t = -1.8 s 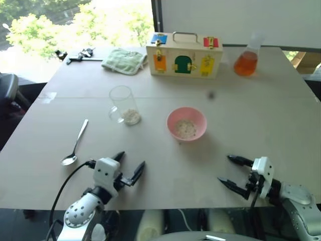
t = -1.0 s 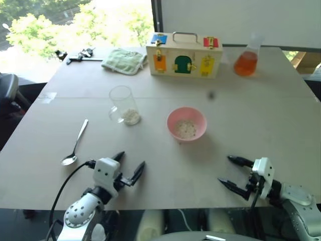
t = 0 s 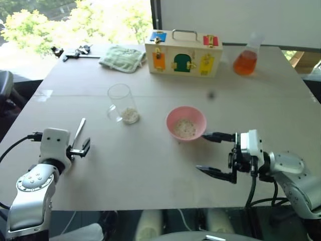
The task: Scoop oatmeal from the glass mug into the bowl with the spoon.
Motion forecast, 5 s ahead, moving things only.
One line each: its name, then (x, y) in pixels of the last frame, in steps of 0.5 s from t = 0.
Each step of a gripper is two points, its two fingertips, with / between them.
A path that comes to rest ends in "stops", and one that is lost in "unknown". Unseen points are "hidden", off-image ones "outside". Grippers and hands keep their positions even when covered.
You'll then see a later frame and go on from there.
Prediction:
metal spoon: (73, 145) (70, 147) (67, 149) (73, 151) (120, 147) (159, 142) (164, 140) (165, 139) (165, 136) (167, 124) (170, 108)
glass mug: (123, 105) (121, 106) (119, 107) (118, 108) (120, 106) (122, 105) (121, 105) (120, 106) (118, 106) stops
left gripper: (61, 136)/(90, 138) (64, 139)/(82, 140) (66, 142)/(75, 143) (76, 145)/(79, 145) (123, 142)/(126, 143) (162, 138)/(164, 140) (167, 136)/(169, 138) (167, 134)/(170, 136) (161, 131)/(169, 138) (124, 123)/(142, 130) (91, 118)/(111, 118)
right gripper: (201, 136)/(196, 167) (200, 135)/(195, 166) (199, 135)/(194, 166) (197, 134)/(191, 163) (188, 131)/(178, 151) (173, 129)/(170, 137) (170, 125)/(173, 130) (173, 121)/(174, 125) (176, 116)/(177, 121) (183, 101)/(185, 106) (191, 83)/(192, 87)

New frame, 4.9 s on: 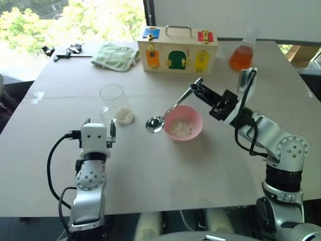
metal spoon: (170, 109) (172, 104) (170, 89) (161, 69) (157, 70) (155, 86) (153, 101) (157, 93) (161, 87) (164, 84) (167, 82)
glass mug: (117, 105) (117, 106) (119, 107) (134, 109) (151, 109) (152, 110) (153, 111) (153, 110) (153, 110) (153, 109) (154, 107)
left gripper: (90, 118)/(112, 119) (96, 114)/(107, 114) (100, 108)/(104, 108) (114, 103)/(117, 104) (136, 100)/(139, 101) (139, 96)/(142, 98) (142, 92)/(145, 95) stops
right gripper: (190, 84)/(192, 88) (193, 78)/(194, 82) (189, 62)/(190, 67) (172, 40)/(173, 45) (159, 45)/(161, 49) (156, 64)/(157, 68) (152, 82)/(154, 86) (160, 69)/(162, 73) (168, 61)/(170, 65) (175, 59)/(177, 63) (182, 59)/(185, 63)

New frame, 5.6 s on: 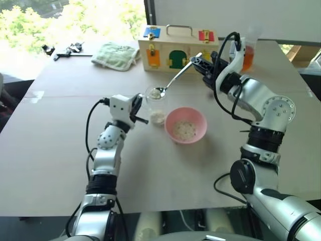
metal spoon: (172, 80) (184, 76) (196, 92) (200, 102) (202, 99) (203, 95) (188, 68) (171, 86) (143, 102) (135, 105) (134, 104)
glass mug: (156, 106) (159, 103) (160, 103) (160, 103) (160, 102) (160, 102) (160, 102) (159, 104) (138, 106) (130, 107) (128, 107)
left gripper: (139, 93)/(142, 95) (143, 91)/(146, 93) (144, 90)/(147, 92) (144, 90)/(147, 92) (144, 89)/(147, 91) (144, 89)/(147, 91) (144, 89)/(147, 91) (142, 91)/(145, 93) (119, 97)/(123, 100) (102, 105)/(117, 109) (85, 119)/(109, 123)
right gripper: (191, 59)/(193, 63) (208, 55)/(209, 59) (219, 73)/(220, 77) (219, 82)/(220, 87) (217, 79)/(219, 83) (215, 76)/(217, 80) (206, 44)/(207, 48) (184, 51)/(178, 55) (205, 64)/(193, 67) (232, 91)/(220, 95) (250, 117)/(237, 123)

